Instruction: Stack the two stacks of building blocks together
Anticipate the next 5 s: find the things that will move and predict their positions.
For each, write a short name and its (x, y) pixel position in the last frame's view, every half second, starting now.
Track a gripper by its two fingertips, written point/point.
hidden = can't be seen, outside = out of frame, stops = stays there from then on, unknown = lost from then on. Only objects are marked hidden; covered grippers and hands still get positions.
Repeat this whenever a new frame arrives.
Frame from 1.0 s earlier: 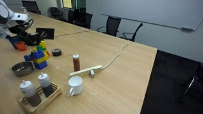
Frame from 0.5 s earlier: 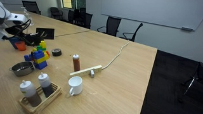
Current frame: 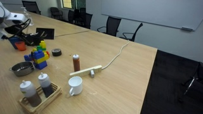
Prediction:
gripper: (34, 45)/(27, 42) (35, 45)/(33, 44) (35, 45)/(35, 45) (34, 48)/(34, 48) (34, 48)/(34, 48) (35, 47)/(35, 47) (36, 48)/(36, 48) (36, 48)/(36, 48) (32, 49)/(32, 49) stops

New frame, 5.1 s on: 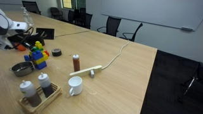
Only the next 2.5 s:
gripper: (33, 50)/(33, 50) (34, 50)/(34, 50) (37, 46)/(33, 45) (32, 40)/(23, 37) (31, 40)/(21, 37) (31, 40)/(21, 37)

